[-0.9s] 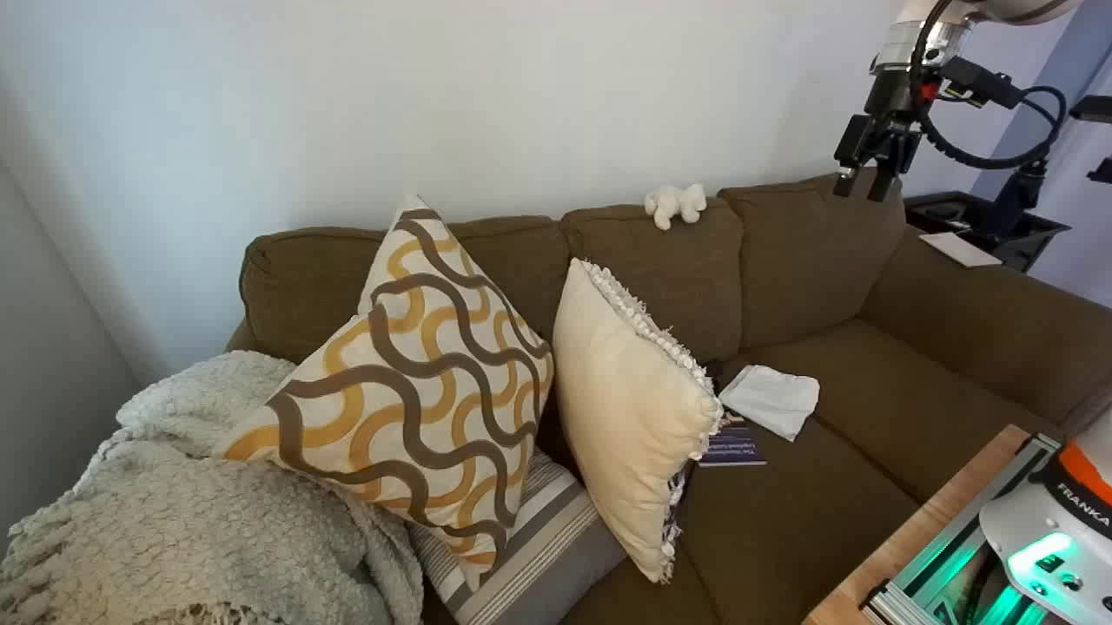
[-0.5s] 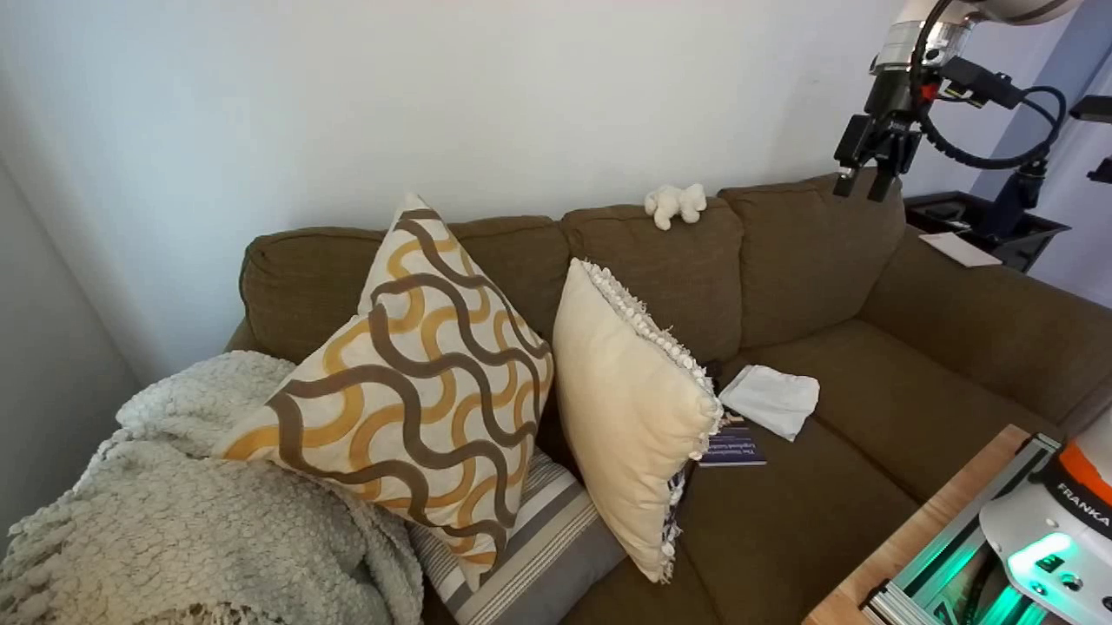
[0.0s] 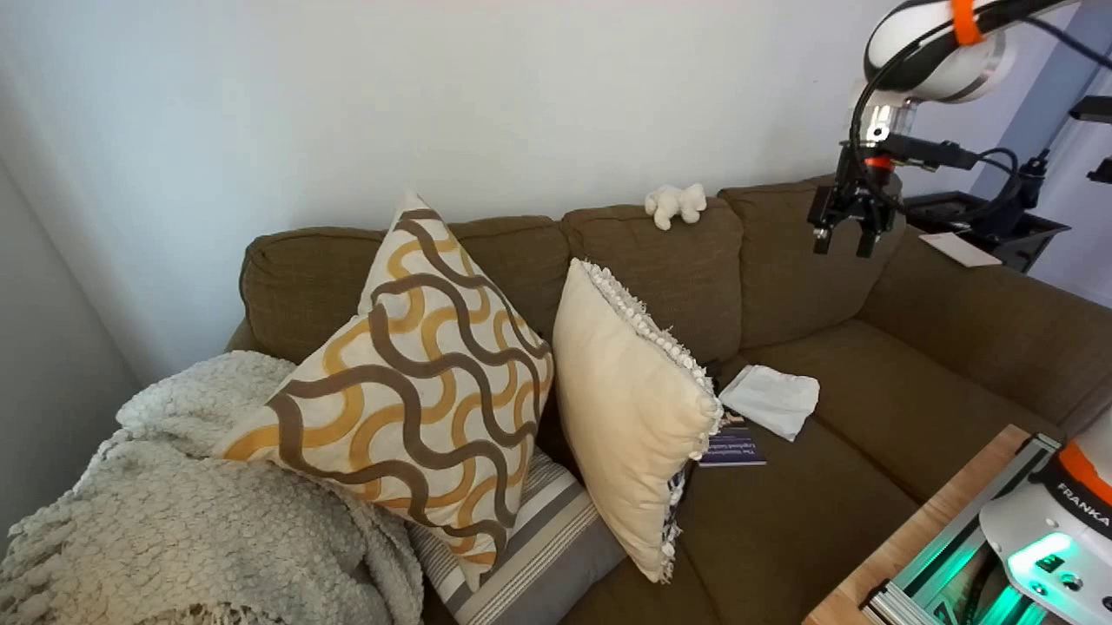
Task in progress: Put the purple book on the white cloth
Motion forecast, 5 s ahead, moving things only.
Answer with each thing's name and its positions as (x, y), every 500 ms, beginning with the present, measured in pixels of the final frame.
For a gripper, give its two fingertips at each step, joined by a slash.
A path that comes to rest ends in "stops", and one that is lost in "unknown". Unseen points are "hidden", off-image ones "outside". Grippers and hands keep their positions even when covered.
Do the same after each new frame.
purple book: (726, 436) (726, 436) (726, 436) (726, 436) (726, 436) (726, 436) (726, 436) (726, 436) (728, 429) (734, 412) (740, 396)
gripper: (863, 256)/(824, 254) (847, 328)/(803, 335) (833, 330)/(790, 334) (809, 373)/(766, 372) (822, 414)/(780, 413) (802, 430)/(761, 425) (784, 451)/(748, 442) (760, 451)/(729, 440) (748, 458)/(726, 450) (729, 438)/(724, 436) (742, 416)/(740, 415)

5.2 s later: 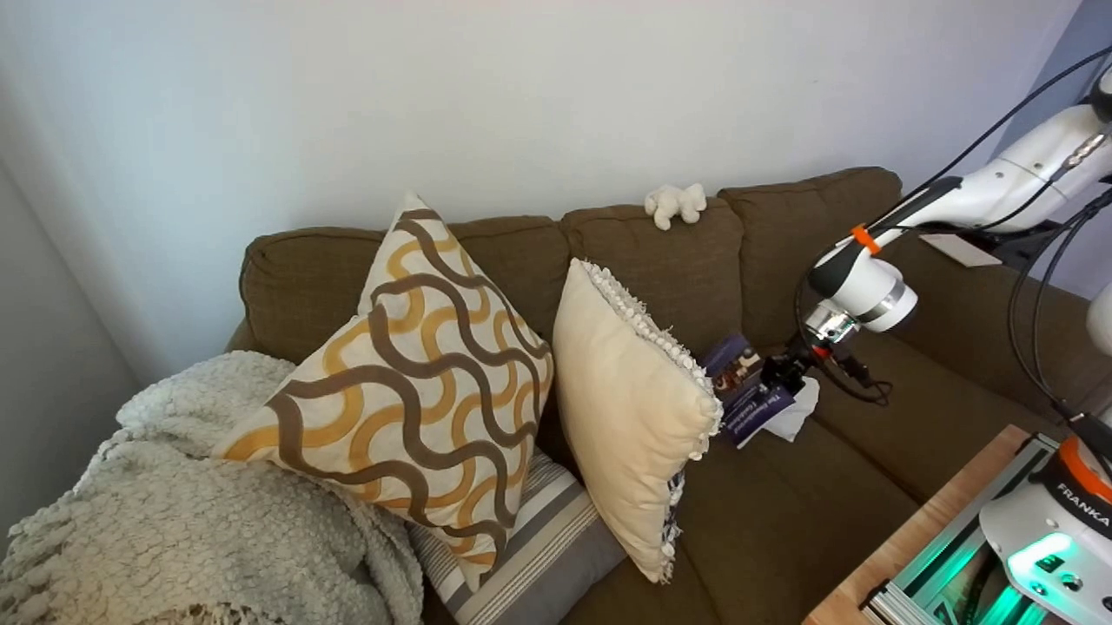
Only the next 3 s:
purple book: (742, 389) (755, 373) (768, 358) (778, 345) (744, 361) (746, 380) (763, 396)
gripper: (759, 405)/(757, 403) (793, 362)/(791, 359) (798, 359)/(795, 356) (780, 360)/(777, 356) (751, 362)/(748, 359) (753, 390)/(750, 387) (778, 422)/(763, 414)

